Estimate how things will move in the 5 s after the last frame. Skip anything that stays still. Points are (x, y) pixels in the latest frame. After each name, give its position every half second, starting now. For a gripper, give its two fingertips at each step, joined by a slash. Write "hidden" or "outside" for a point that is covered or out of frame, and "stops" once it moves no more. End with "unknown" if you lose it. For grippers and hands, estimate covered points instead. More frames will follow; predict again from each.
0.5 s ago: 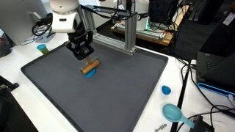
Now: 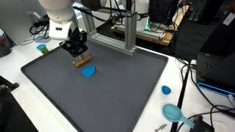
wooden roller with handle: (82, 60) (83, 51) (83, 42) (84, 33) (86, 30) (89, 27) (93, 25) (99, 23) (102, 22) (108, 20) (112, 20)
gripper: (76, 52)/(82, 48) (70, 46)/(76, 42) (63, 17)/(73, 15) (71, 11)/(80, 8) (74, 10)/(84, 8) (78, 5)/(88, 4) (80, 7)/(89, 7) (89, 5)/(95, 5) (93, 1)/(100, 1) outside outside

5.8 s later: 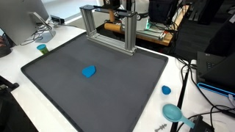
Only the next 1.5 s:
wooden roller with handle: (113, 23) (117, 21) (118, 22) (119, 25)
gripper: (107, 5)/(113, 5) (112, 2)/(118, 2) (113, 2)/(121, 2) outside

